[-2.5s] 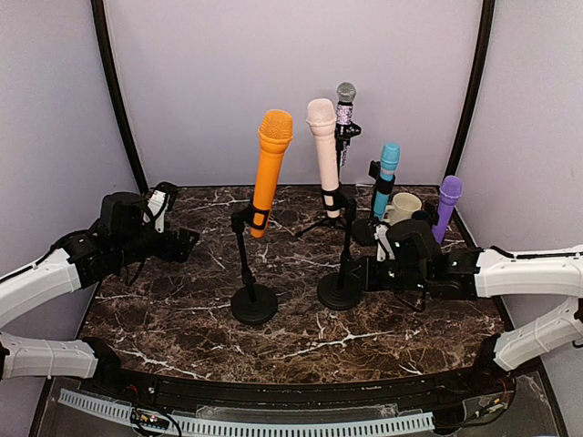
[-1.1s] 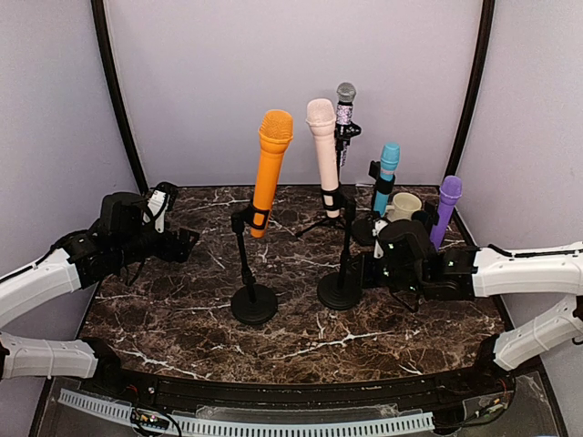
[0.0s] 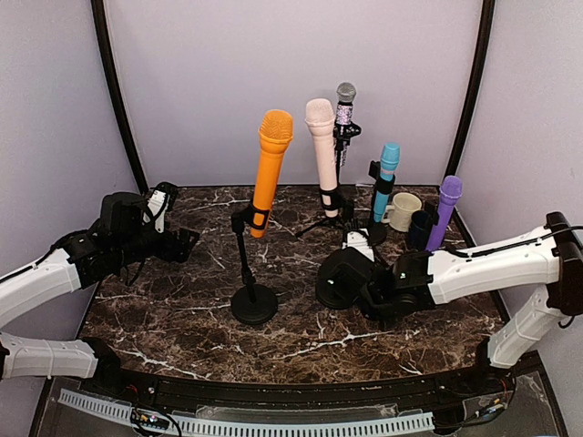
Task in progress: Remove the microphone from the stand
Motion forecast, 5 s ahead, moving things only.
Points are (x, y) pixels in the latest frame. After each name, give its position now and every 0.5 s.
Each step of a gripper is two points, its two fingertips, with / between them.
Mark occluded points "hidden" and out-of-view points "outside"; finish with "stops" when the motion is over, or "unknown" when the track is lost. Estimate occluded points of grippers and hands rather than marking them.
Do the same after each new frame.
pale pink microphone: (324, 155) (323, 155) (323, 155) (315, 157) (331, 193) (332, 194) (331, 194) (330, 197) (328, 217) (321, 239) (318, 249)
black round-base microphone stand: (341, 261) (340, 261) (340, 261) (337, 262) (339, 275) (339, 276) (338, 276) (337, 280) (338, 300) (336, 323) (335, 330)
left gripper: (200, 237)/(194, 232) (200, 237)/(194, 232) (200, 237)/(194, 232) (200, 237)/(194, 232) (200, 237)/(194, 232) (199, 235)/(193, 230) (199, 234)/(191, 229) (204, 240)/(195, 233) (242, 287)/(231, 262) (292, 335)/(278, 293) (305, 327)/(290, 290)
right gripper: (339, 272)/(346, 264) (338, 271)/(347, 264) (338, 270)/(347, 263) (336, 270)/(345, 264) (339, 289)/(342, 275) (347, 261)/(350, 248) (336, 225)/(340, 215) (321, 195)/(326, 189) (320, 218)/(326, 210) (314, 244)/(321, 233) (310, 255)/(319, 242)

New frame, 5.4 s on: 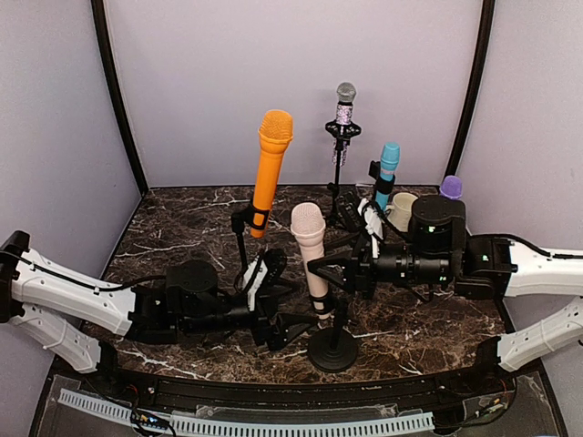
pale pink microphone: (314, 258) (315, 259) (315, 259) (316, 258) (317, 254) (313, 249) (307, 245) (314, 247) (324, 251) (329, 256) (331, 257)
left gripper: (317, 320)/(301, 287) (325, 314)/(312, 287) (331, 309)/(321, 289) (332, 308)/(322, 289) (332, 304)/(322, 287) (332, 296)/(322, 282) (332, 292)/(321, 281) (335, 298)/(320, 282) (330, 316)/(316, 289) (333, 319)/(320, 290) (340, 314)/(328, 291)
right gripper: (307, 266)/(316, 250) (307, 266)/(317, 250) (308, 266)/(317, 250) (308, 264)/(318, 249) (308, 260)/(318, 246) (305, 252)/(314, 242) (297, 249)/(308, 239) (299, 253)/(313, 245) (302, 261)/(320, 254) (302, 266)/(323, 258) (304, 266)/(325, 259)

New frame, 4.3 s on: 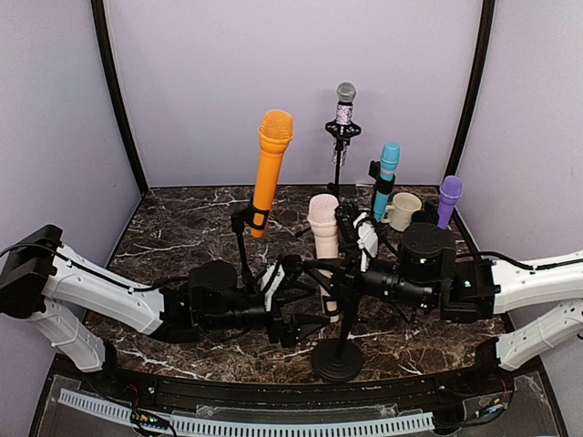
pale pink microphone: (327, 255) (331, 257) (331, 256) (331, 255) (332, 254) (335, 254) (339, 251) (343, 249) (347, 249) (350, 249) (354, 249)
black round-base microphone stand: (339, 341) (340, 344) (341, 345) (341, 345) (347, 344) (354, 344) (358, 341) (361, 339) (365, 338) stops
left gripper: (330, 320)/(316, 290) (339, 316)/(326, 290) (340, 313)/(329, 291) (340, 310)/(331, 291) (344, 308)/(334, 291) (348, 308)/(338, 290) (353, 306)/(343, 288) (357, 304)/(347, 287) (361, 302)/(352, 286) (365, 301)/(356, 286) (367, 301)/(357, 285)
right gripper: (302, 265)/(322, 258) (304, 267)/(325, 259) (304, 265)/(325, 258) (304, 263)/(324, 257) (307, 263)/(326, 256) (311, 263)/(329, 256) (316, 261)/(334, 254) (321, 259)/(338, 253) (327, 258)/(343, 252) (332, 256)/(348, 251) (335, 255)/(351, 250)

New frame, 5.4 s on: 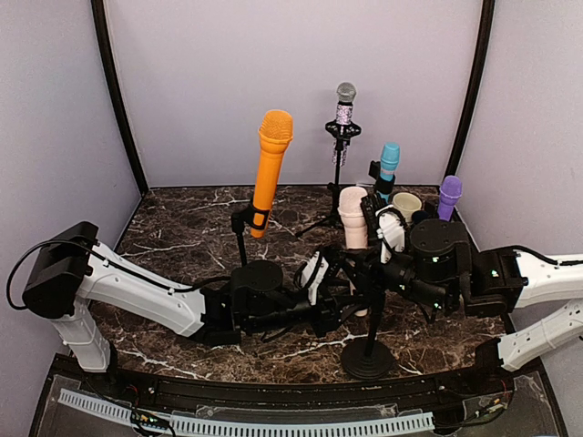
black round-base microphone stand: (369, 337) (369, 336) (369, 336) (367, 333) (365, 331) (362, 326) (358, 322) stops
left gripper: (368, 300)/(359, 285) (368, 300)/(359, 284) (369, 299)/(360, 283) (368, 298)/(359, 283) (367, 297)/(359, 282) (362, 295)/(354, 281) (356, 292)/(349, 280) (356, 294)/(349, 281) stops

